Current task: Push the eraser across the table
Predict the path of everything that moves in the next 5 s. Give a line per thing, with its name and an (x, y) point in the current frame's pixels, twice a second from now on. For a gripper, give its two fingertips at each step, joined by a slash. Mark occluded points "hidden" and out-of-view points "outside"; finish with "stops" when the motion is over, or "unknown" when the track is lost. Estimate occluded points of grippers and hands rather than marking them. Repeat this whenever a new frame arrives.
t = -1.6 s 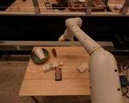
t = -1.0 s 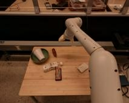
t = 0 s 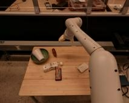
rectangular black eraser with red label: (58, 74) (58, 74) (58, 74) (58, 74) (58, 74) (58, 74) (58, 74) (58, 74) (58, 74) (58, 74) (56, 76)
robot's right gripper: (72, 43)/(60, 42) (72, 43)/(60, 42) (71, 43)/(60, 42) (71, 48)/(59, 49) (73, 65)/(60, 66) (71, 69)/(61, 70) (68, 68)/(66, 68) (64, 68)/(64, 68) (63, 69)/(62, 70) (62, 69)/(61, 69) (59, 71)/(58, 71)

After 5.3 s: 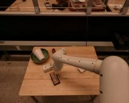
rectangular black eraser with red label: (55, 79) (54, 79) (53, 80) (53, 80) (53, 80) (51, 82) (48, 84) (47, 85) (45, 86) (42, 88) (40, 89)
robot's right gripper: (57, 73)/(56, 73) (54, 74)/(54, 75) (60, 72)/(59, 72) (61, 75)/(60, 75) (58, 77)/(57, 77) (54, 80)/(53, 80) (51, 81)/(50, 82) (49, 82)/(49, 82) (48, 83)/(47, 83) (45, 85)/(44, 85) (43, 86)/(42, 87)

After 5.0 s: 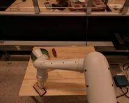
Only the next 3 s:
rectangular black eraser with red label: (40, 89) (37, 90) (36, 91) (35, 91) (35, 91) (34, 92) (32, 94)
robot's right gripper: (43, 86)/(42, 87) (40, 87)/(39, 88) (39, 88)/(38, 88) (38, 88)/(37, 88) (40, 86)/(34, 90) (43, 84)/(31, 92) (43, 84)/(30, 92)

